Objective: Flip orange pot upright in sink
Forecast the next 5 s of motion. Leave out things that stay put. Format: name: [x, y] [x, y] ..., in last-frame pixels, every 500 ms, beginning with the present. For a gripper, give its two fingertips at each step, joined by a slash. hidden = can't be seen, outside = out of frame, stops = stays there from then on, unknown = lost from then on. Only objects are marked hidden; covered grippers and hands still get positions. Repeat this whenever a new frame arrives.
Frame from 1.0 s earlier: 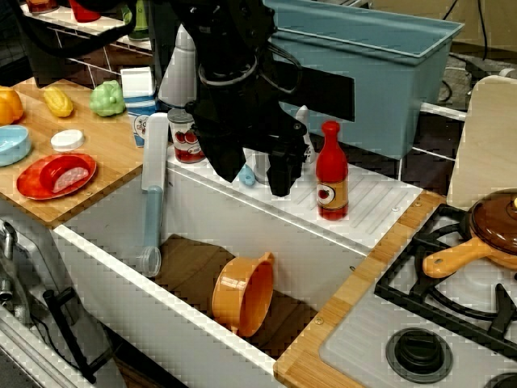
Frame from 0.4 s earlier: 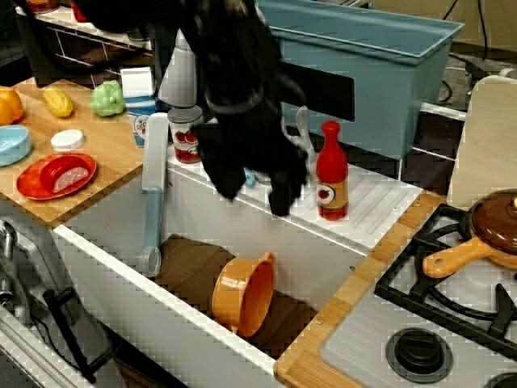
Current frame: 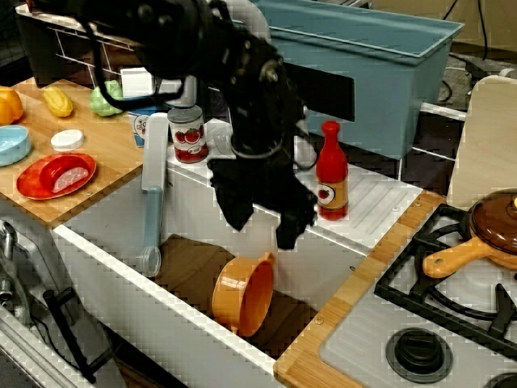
black robot gripper: [238, 228]/[285, 247] [235, 239]/[281, 259] [235, 248]/[279, 269] [237, 254]/[279, 276] [232, 261]/[274, 283] [228, 268]/[271, 287] [225, 275]/[268, 291] [219, 273]/[252, 286] [220, 270]/[243, 283] [221, 259]/[237, 273] [210, 217]/[225, 228]

